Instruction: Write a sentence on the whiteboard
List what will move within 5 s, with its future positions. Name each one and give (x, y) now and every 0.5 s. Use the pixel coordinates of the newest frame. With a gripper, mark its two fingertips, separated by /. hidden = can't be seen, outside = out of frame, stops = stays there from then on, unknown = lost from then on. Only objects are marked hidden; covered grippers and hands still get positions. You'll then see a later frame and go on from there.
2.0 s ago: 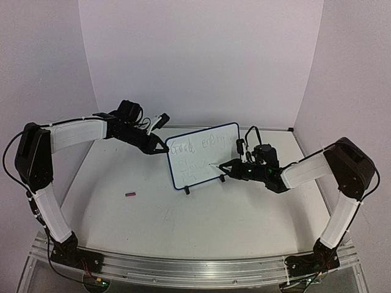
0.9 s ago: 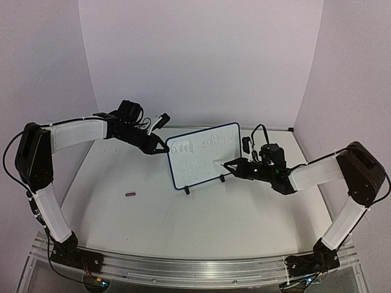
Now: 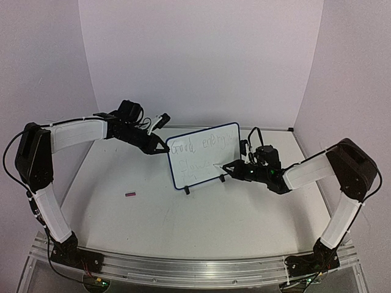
white marker: (226, 168) (229, 163) (237, 153) (237, 151) (215, 164) (211, 169) (212, 170) (213, 171) (215, 173) stops
left gripper: (169, 151)/(168, 148) (169, 155)/(168, 152) (167, 163)/(166, 159) (158, 147)/(158, 144) (157, 140)/(157, 137) (137, 169)/(139, 165) (134, 182)/(139, 178) (136, 191)/(144, 187) (135, 194)/(144, 192) (134, 201)/(147, 198) (140, 198)/(153, 195)
right gripper: (222, 168)/(223, 166) (225, 163)/(226, 161) (233, 153)/(234, 150) (233, 151)/(233, 148) (213, 165)/(212, 162) (209, 171)/(208, 168) (210, 173)/(209, 170) (211, 173)/(210, 170) stops

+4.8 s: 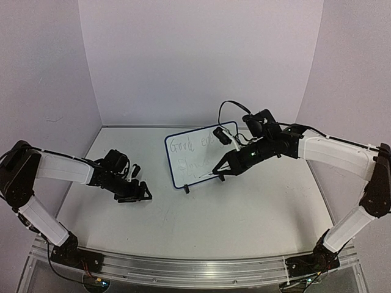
white marker: (216, 171) (217, 170) (218, 169) (218, 169) (218, 169) (219, 169) (219, 169) (220, 169) (222, 166) (224, 159) (220, 159)
magenta marker cap: hidden hidden hidden hidden (141, 194) (143, 195) (143, 195) (144, 195) (139, 190) (146, 173) (166, 172)
left gripper: (138, 200)/(152, 197) (144, 195)/(156, 191) (144, 193)/(154, 190) (142, 194)/(150, 190) (140, 195)/(147, 192) (142, 198)/(146, 193) (142, 198)/(146, 193) (143, 198)/(146, 193) (137, 193)/(140, 187) (144, 178)/(145, 175) (163, 178)/(164, 174)
right gripper: (213, 173)/(212, 171) (214, 172)/(213, 170) (215, 171)/(213, 169) (215, 171)/(214, 169) (215, 171)/(214, 168) (216, 171)/(214, 168) (216, 171)/(215, 168) (217, 171)/(216, 168) (219, 168)/(218, 165) (222, 161)/(221, 159) (220, 160)/(219, 158)

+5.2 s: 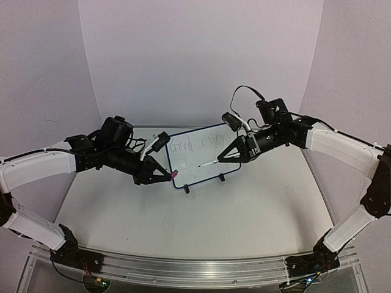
white marker: (219, 160) (216, 164) (215, 168) stops
magenta marker cap: (174, 175) (186, 184) (189, 183) (191, 183) stops
left gripper: (171, 179)/(172, 176) (182, 189)/(183, 186) (185, 188)/(185, 185) stops
right gripper: (219, 161)/(218, 158) (216, 165)/(215, 161) (215, 170)/(214, 166) (214, 171)/(213, 167) (214, 172)/(213, 168) (214, 172)/(213, 168) (214, 173)/(213, 170) (214, 174)/(212, 170) (214, 172)/(212, 169) stops

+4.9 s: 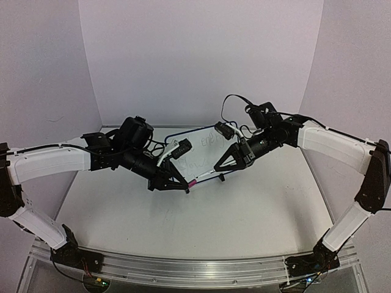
white marker: (216, 168) (215, 170) (214, 171) (212, 174) (209, 178) (210, 180) (210, 181) (207, 184) (201, 190) (190, 199) (179, 212)
magenta marker cap: (192, 183) (192, 183) (192, 183) (192, 184) (193, 186) (196, 188) (197, 189) (194, 192) (187, 194) (176, 199) (166, 205)
left gripper: (188, 189)/(188, 186) (188, 188)/(188, 185) (188, 187)/(189, 185) (189, 188)/(189, 186) (190, 191)/(190, 188) (193, 192)/(193, 189) (194, 193)/(194, 190) (177, 179)/(178, 176) (142, 147)/(144, 143) (128, 139)/(130, 135) (124, 142)/(127, 138)
right gripper: (216, 170)/(214, 167) (215, 172)/(213, 168) (214, 173)/(213, 170) (211, 175)/(210, 172) (208, 179)/(206, 175) (208, 181)/(206, 178) (208, 183)/(206, 179) (204, 187)/(203, 184) (196, 193)/(194, 190) (190, 200)/(186, 194) (196, 204)/(188, 195)

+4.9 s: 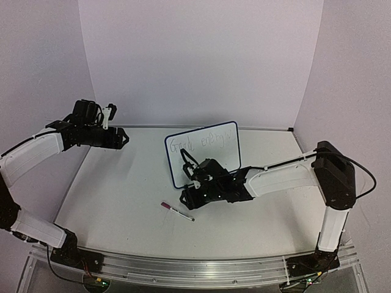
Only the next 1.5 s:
left gripper: (126, 142)/(129, 139) (111, 141)/(113, 136) (98, 141)/(100, 132) (86, 139)/(87, 125)
right gripper: (189, 209)/(180, 199) (238, 177)/(233, 169) (274, 159)/(271, 147) (288, 168)/(287, 150)

